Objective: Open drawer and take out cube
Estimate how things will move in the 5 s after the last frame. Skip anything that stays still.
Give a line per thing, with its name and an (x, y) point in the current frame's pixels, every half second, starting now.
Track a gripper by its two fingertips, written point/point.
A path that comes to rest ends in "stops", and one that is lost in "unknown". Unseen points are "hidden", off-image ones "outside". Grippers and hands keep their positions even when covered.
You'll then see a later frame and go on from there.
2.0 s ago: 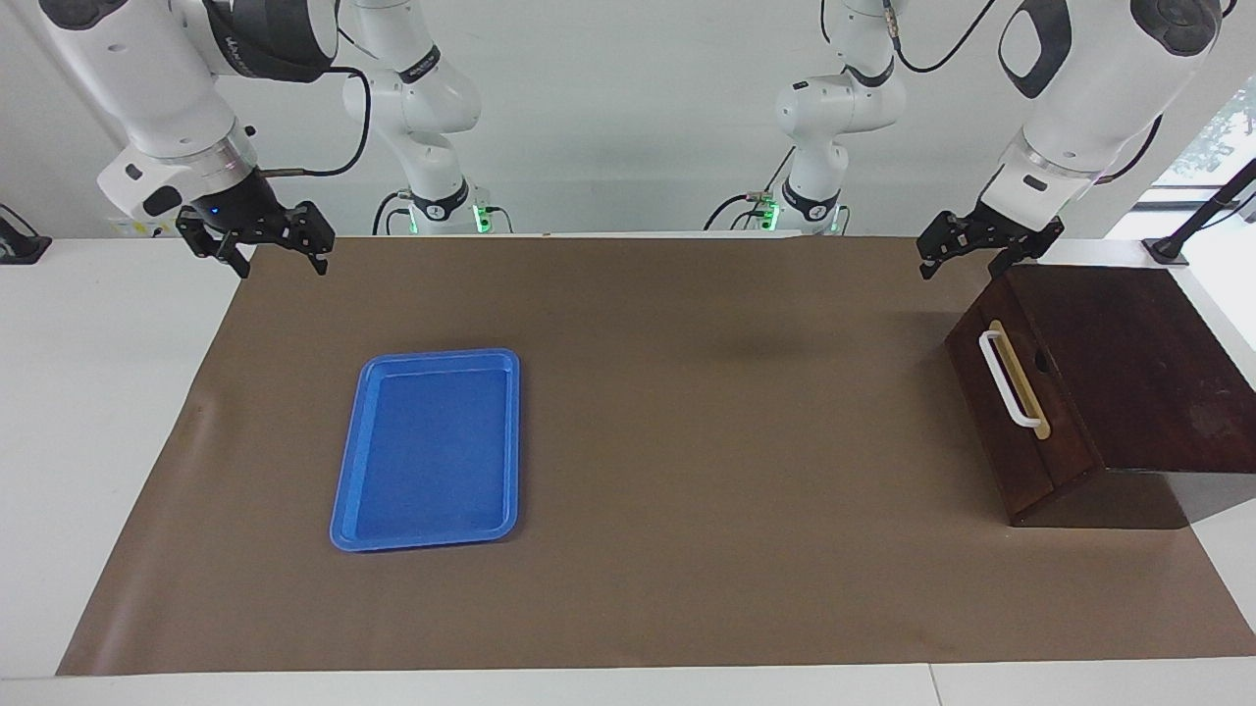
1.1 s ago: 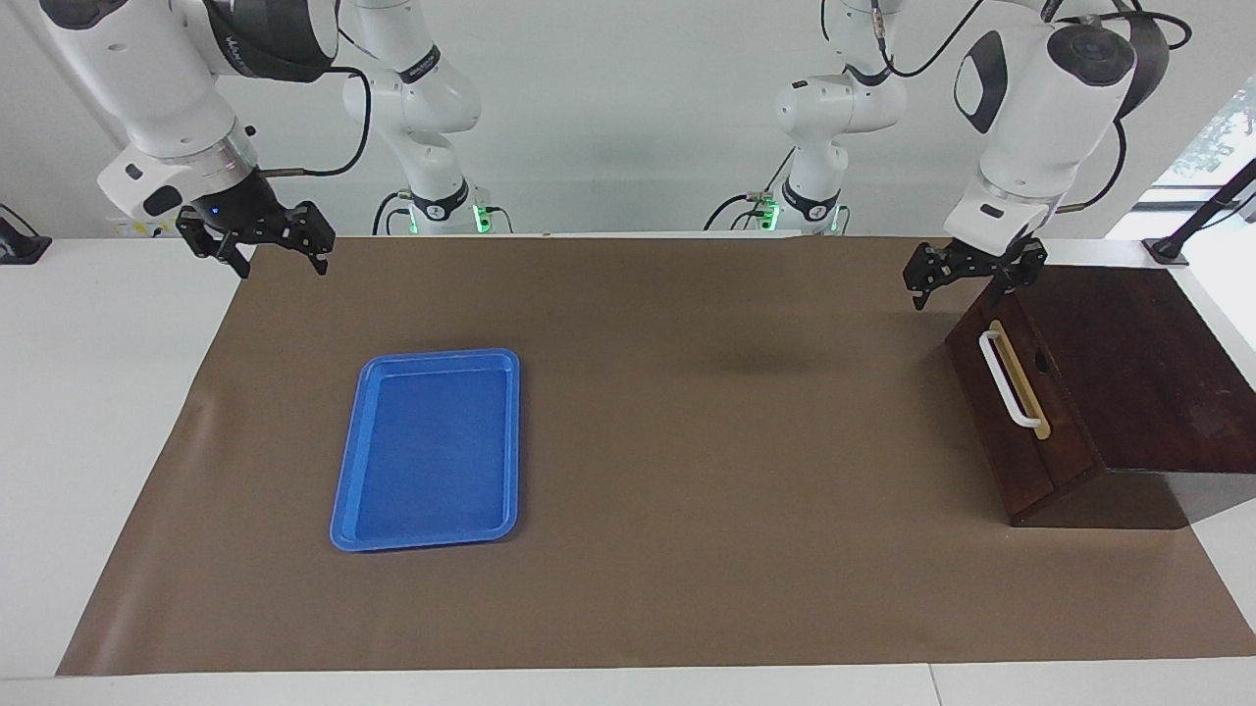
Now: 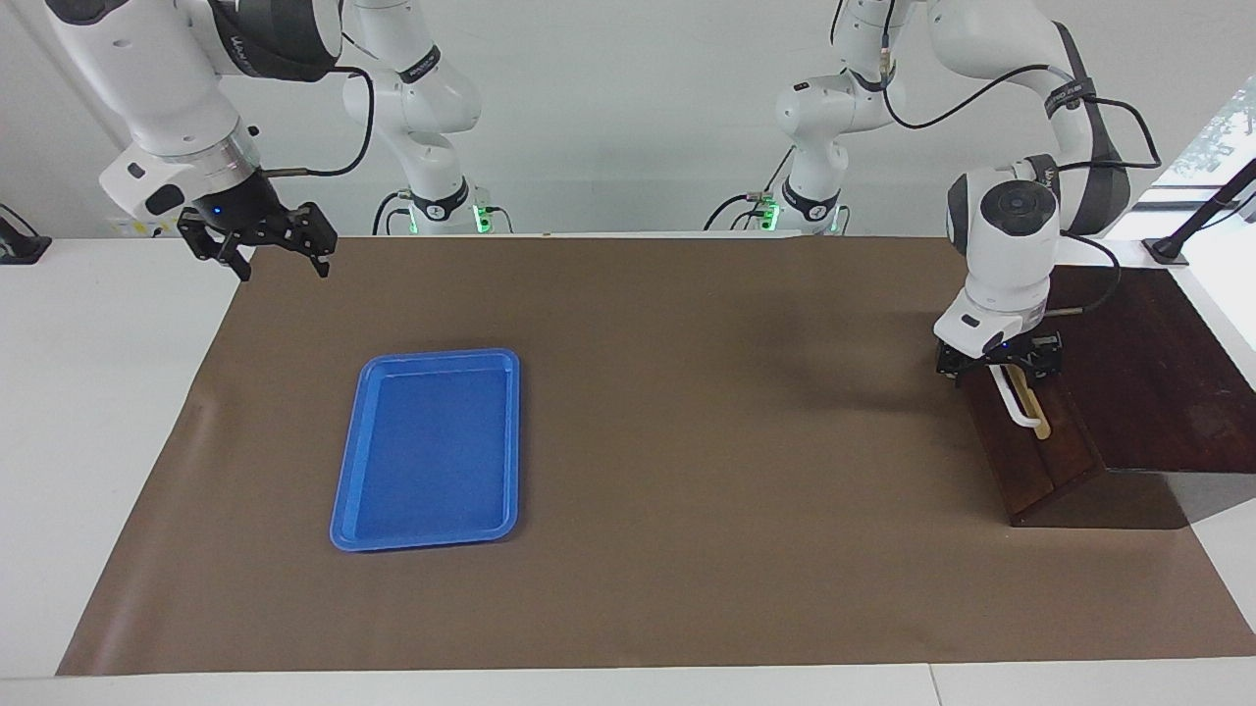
wooden drawer with white handle: (1087, 388) (1081, 388) (1040, 388) (1011, 388) (998, 388) stops
yellow cube: hidden hidden (1012, 345) (982, 345) (970, 345) (970, 345) (970, 345) (970, 345) (970, 345) (970, 344) (980, 320)
robot's left gripper: (962, 386)/(1029, 385) (941, 393)/(1005, 390) (867, 397)/(928, 393) (853, 393)/(915, 389) (882, 375)/(945, 358) (964, 353)/(1004, 317) (1005, 363)/(1002, 313) (1018, 358)/(989, 312) (1004, 364)/(970, 320) (994, 361)/(971, 333) (1011, 336)/(988, 309)
robot's right gripper: (248, 276)/(322, 272) (247, 275)/(320, 272) (249, 276)/(322, 273) (254, 277)/(328, 273) (255, 277)/(328, 273) (255, 277)/(328, 273) (261, 277)/(333, 275) (297, 272)/(362, 278) (347, 272)/(400, 288) (443, 281)/(481, 309) (536, 292)/(561, 329)

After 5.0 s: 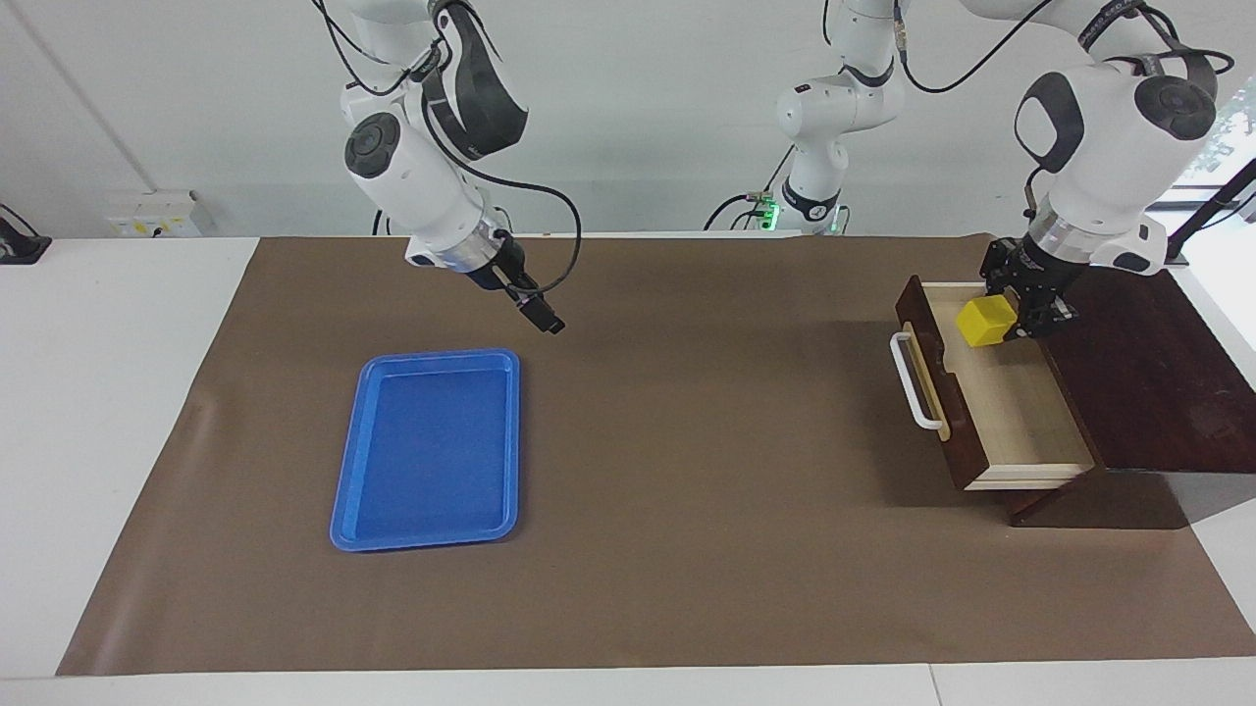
yellow cube: (985, 320) (859, 322) (756, 317) (696, 311) (683, 307) stops
robot's left gripper: (1012, 338)/(989, 310) (889, 340)/(870, 312) (757, 337)/(742, 311) (717, 330)/(703, 305) (702, 324)/(689, 299) stops
robot's right gripper: (533, 292)/(558, 329) (605, 293)/(620, 335) (632, 291)/(640, 337) (648, 288)/(657, 333) (657, 287)/(668, 332) (657, 293)/(669, 336) (657, 298)/(668, 342) (667, 292)/(680, 335) (666, 294)/(678, 336) (672, 303)/(680, 328) (672, 304)/(680, 329)

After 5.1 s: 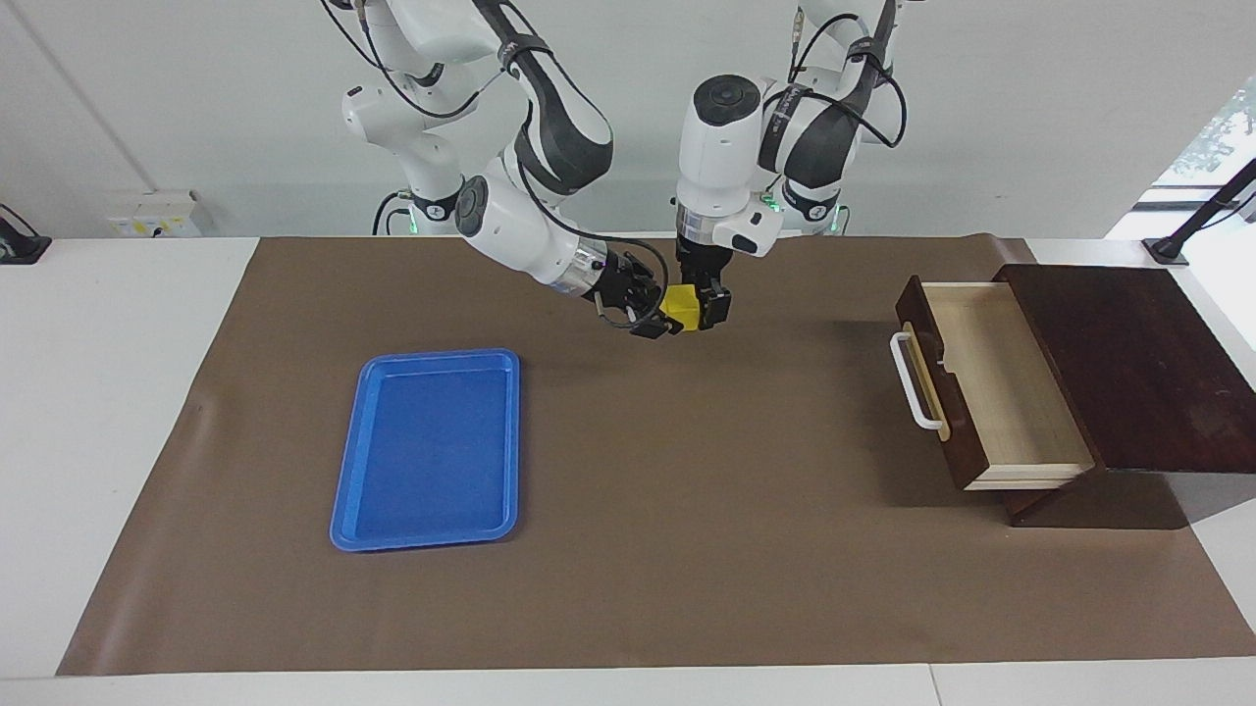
wooden drawer with white handle: (997, 388) (997, 388) (1002, 389) (1025, 390) (1075, 390) (1086, 388) stops
yellow cube: (679, 308) (635, 338) (520, 399) (450, 437) stops
robot's left gripper: (705, 329)/(689, 295) (795, 363)/(768, 318) (936, 397)/(906, 350) (975, 411)/(949, 365) (1028, 405)/(1000, 359) (1040, 402)/(1013, 356) (1025, 401)/(1007, 354) (980, 369)/(982, 322) (914, 324)/(960, 299) (891, 308)/(950, 301) (889, 308)/(949, 303)
robot's right gripper: (672, 305)/(679, 330) (627, 336)/(629, 363) (493, 403)/(487, 432) (449, 431)/(441, 460) (448, 435)/(439, 464) (450, 432)/(443, 460) (448, 419)/(440, 465) (436, 400)/(438, 445) (389, 336)/(412, 373) (339, 316)/(393, 328) (279, 270)/(351, 267)

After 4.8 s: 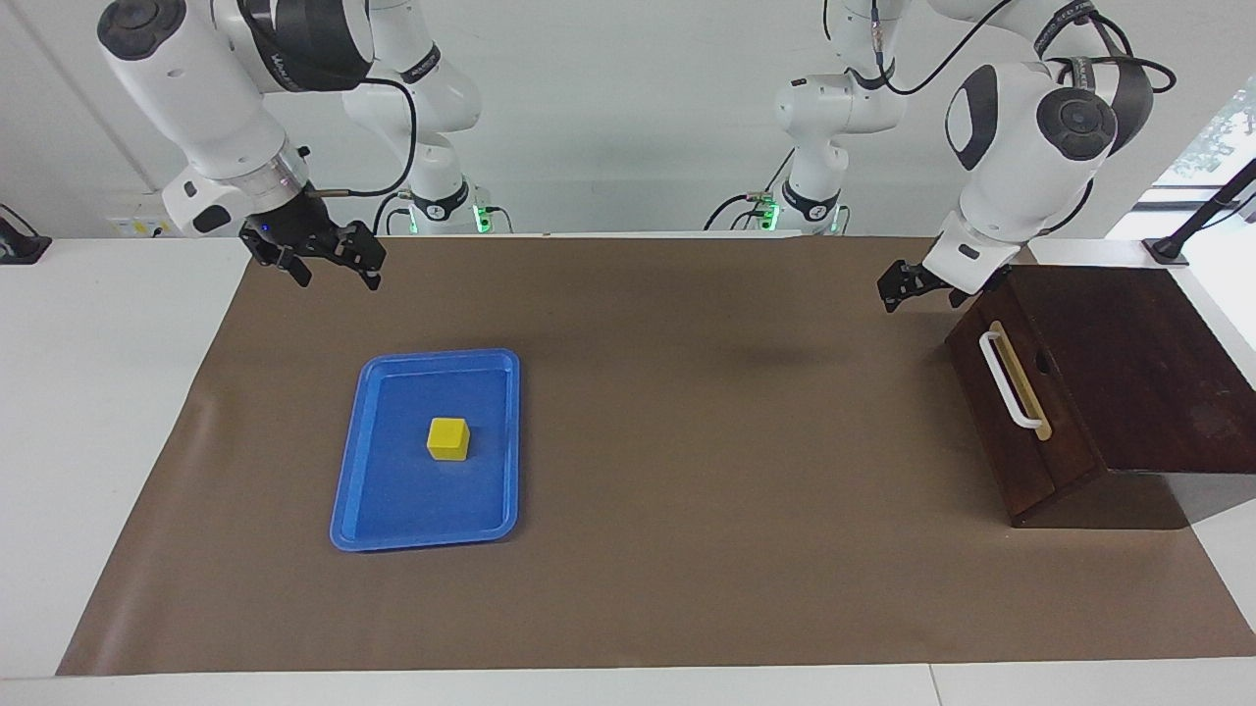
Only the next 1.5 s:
robot's left gripper: (893, 309)/(952, 304) (888, 306)/(949, 302) (895, 289)/(958, 287) (916, 277)/(980, 276)
robot's right gripper: (309, 283)/(373, 287) (272, 272)/(345, 268) (277, 293)/(348, 290) (274, 288)/(344, 285)

